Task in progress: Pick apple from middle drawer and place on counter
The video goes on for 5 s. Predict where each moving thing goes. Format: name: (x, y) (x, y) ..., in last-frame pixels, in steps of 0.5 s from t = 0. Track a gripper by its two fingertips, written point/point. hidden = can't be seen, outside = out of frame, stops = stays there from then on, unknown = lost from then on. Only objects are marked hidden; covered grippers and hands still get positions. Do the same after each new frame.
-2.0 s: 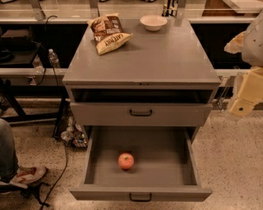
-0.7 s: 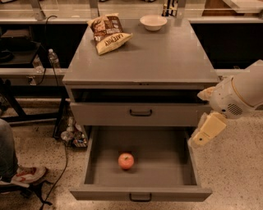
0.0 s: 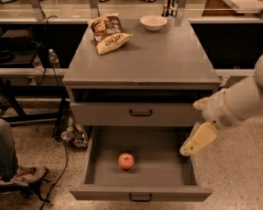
robot gripper: (182, 153)/(194, 105) (165, 162)/(183, 121) (142, 167)/(164, 133) (142, 162)/(165, 130) (142, 164)/(164, 132) (141, 166)/(160, 135) (139, 167)/(156, 137) (135, 169)/(151, 138) (131, 171)/(145, 139) (126, 173)/(139, 140) (122, 175)/(134, 141)

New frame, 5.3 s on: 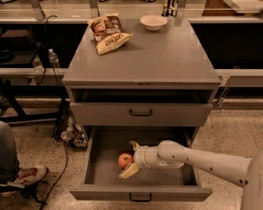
red apple: (126, 161) (126, 161) (126, 161) (127, 161) (128, 161) (131, 160) (141, 155) (145, 150) (150, 146) (154, 140) (158, 134)
robot gripper: (120, 177)/(131, 142) (118, 177)/(129, 143) (115, 177)/(127, 144) (118, 174)/(127, 147) (120, 171)/(128, 150) (123, 168)/(130, 150) (133, 163)/(140, 145) (137, 159)/(144, 141) (141, 155)/(148, 136) (145, 149)/(153, 130) (149, 143)/(157, 123)

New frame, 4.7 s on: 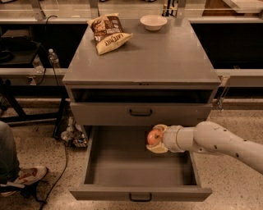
red apple: (156, 138) (160, 131) (164, 120) (169, 105) (173, 91) (176, 81) (176, 75) (173, 62) (166, 54) (160, 50) (156, 52)
robot gripper: (147, 147)/(154, 128) (150, 141)/(158, 120) (154, 129)/(162, 108) (158, 115)/(167, 94) (162, 101)/(172, 79) (164, 92)/(174, 69) (164, 87)/(175, 63) (161, 74)/(173, 50) (155, 65)/(166, 44) (149, 60)/(160, 40) (145, 60)/(155, 43)

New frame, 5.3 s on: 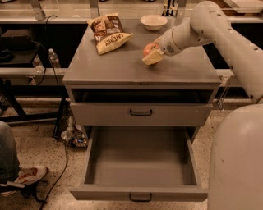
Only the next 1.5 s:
robot gripper: (143, 61)/(152, 45) (141, 61)/(150, 45) (140, 63)/(149, 45) (140, 65)/(149, 45)

